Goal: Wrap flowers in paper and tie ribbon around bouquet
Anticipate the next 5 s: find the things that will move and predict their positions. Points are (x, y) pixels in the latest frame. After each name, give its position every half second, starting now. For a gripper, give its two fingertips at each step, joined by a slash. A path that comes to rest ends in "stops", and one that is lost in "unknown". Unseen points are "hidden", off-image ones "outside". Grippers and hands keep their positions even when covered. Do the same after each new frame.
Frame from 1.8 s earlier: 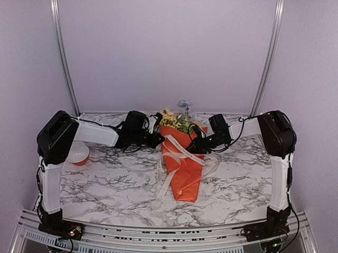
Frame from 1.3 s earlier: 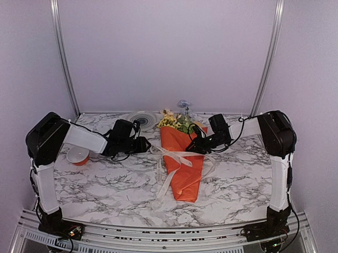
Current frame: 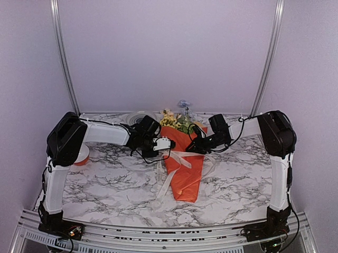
white printed ribbon: (178, 163) (178, 163) (178, 163) (178, 162) (177, 158) (177, 160) (177, 159) (174, 162) (175, 167) (174, 169) (174, 171)
robot's left gripper: (156, 146)/(157, 153) (162, 137)/(163, 145) (156, 145)/(157, 152) (158, 148)/(158, 148) (166, 128)/(166, 128) (164, 136)/(164, 136) (163, 132)/(163, 132) (162, 140)/(162, 140) (163, 157)/(162, 160) (155, 161)/(153, 178) (170, 163)/(171, 171)

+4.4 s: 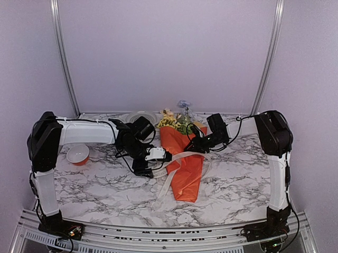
white printed ribbon: (174, 169) (174, 170) (174, 171) (174, 170) (174, 164) (174, 158) (174, 159) (174, 158) (174, 159) stops
robot's left gripper: (154, 161)/(153, 178) (169, 162)/(170, 169) (170, 168)/(173, 177) (171, 172)/(171, 172) (173, 148)/(173, 148) (172, 127)/(172, 127) (168, 129)/(168, 129) (155, 121)/(163, 137) (158, 132)/(165, 145) (170, 149)/(173, 159) (169, 153)/(169, 153)

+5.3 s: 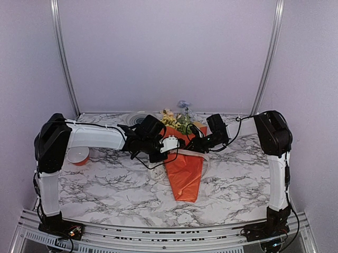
robot's left gripper: (169, 154)/(169, 154) (177, 167)/(177, 167) (173, 148)/(173, 148) (171, 152)/(171, 152) (173, 153)/(173, 153) (181, 151)/(181, 151) (180, 154)/(180, 154) (180, 154)/(180, 154) (180, 154)/(180, 154) (177, 151)/(181, 157) (153, 138)/(162, 146)
robot's right gripper: (185, 151)/(187, 152) (184, 151)/(187, 152) (184, 151)/(187, 152) (185, 151)/(188, 152) (190, 149)/(193, 150) (192, 145)/(195, 146) (202, 139)/(206, 141) (186, 150)/(192, 153) (182, 157)/(189, 159) (188, 158)/(188, 158) (190, 157)/(190, 157)

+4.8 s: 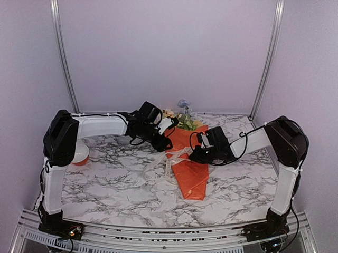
flower bouquet in orange wrapping paper: (186, 151) (186, 151) (186, 151) (186, 151) (188, 149) (189, 144) (188, 142) stops
white printed ribbon: (174, 163) (174, 163) (176, 162) (178, 160) (186, 161) (188, 162) (187, 162) (186, 161) (185, 161) (197, 150) (193, 149)
robot's left gripper: (164, 139)/(172, 148) (142, 166)/(151, 172) (142, 166)/(142, 166) (122, 159)/(122, 159) (112, 158)/(112, 158) (100, 155)/(100, 155) (90, 148)/(90, 148) (86, 147)/(86, 147) (104, 141)/(107, 142) (188, 160)/(191, 177) (217, 159)/(219, 175)
robot's right gripper: (190, 157)/(190, 157) (190, 157)/(190, 157) (196, 153)/(196, 154) (218, 157)/(218, 157) (240, 157)/(241, 157) (252, 160)/(252, 160) (263, 162)/(263, 163) (264, 165)/(264, 165) (241, 136)/(241, 136) (204, 108)/(204, 108) (198, 108)/(198, 108)

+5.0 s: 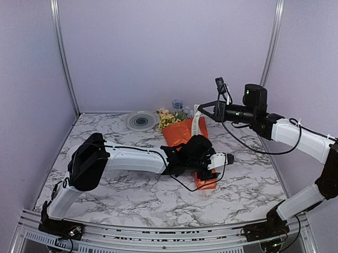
flower bouquet in orange wrapping paper: (187, 141) (187, 145) (186, 149) (187, 150) stops
white printed ribbon: (193, 149) (188, 144) (183, 143) (183, 147) (183, 148) (182, 156) (183, 163) (184, 163) (183, 164) stops
robot's left gripper: (217, 159)/(219, 175) (206, 181)/(206, 194) (201, 188)/(200, 201) (199, 151)/(200, 170) (181, 129)/(192, 143) (194, 136)/(194, 136) (195, 138)/(195, 138) (205, 137)/(205, 137) (198, 135)/(198, 135) (197, 137)/(197, 137) (195, 134)/(198, 138)
robot's right gripper: (198, 108)/(198, 108) (195, 92)/(196, 92) (194, 91)/(194, 91) (194, 92)/(194, 92) (193, 95)/(193, 95) (191, 116)/(194, 116) (189, 159)/(192, 160) (188, 166)/(191, 167) (193, 145)/(196, 144) (194, 150)/(196, 145) (191, 145)/(191, 145)

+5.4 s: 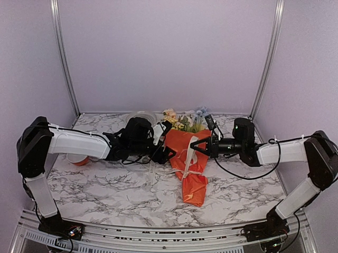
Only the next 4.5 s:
flower bouquet in orange wrapping paper: (188, 151) (188, 151) (188, 150) (189, 146) (190, 142) stops
white printed ribbon: (182, 166) (183, 166) (186, 165) (190, 162) (193, 163) (191, 164) (188, 166) stops
robot's left gripper: (164, 145)/(176, 154) (164, 164)/(170, 177) (168, 172)/(169, 173) (157, 173)/(157, 173) (147, 171)/(147, 171) (137, 169)/(137, 169) (161, 170)/(161, 170) (171, 164)/(171, 164) stops
robot's right gripper: (191, 146)/(191, 146) (190, 147)/(190, 147) (190, 147)/(190, 147) (215, 151)/(215, 151) (226, 165)/(226, 165) (223, 166)/(223, 166) (214, 172)/(219, 175) (210, 145)/(221, 146) (190, 158)/(194, 155) (192, 161)/(196, 159)

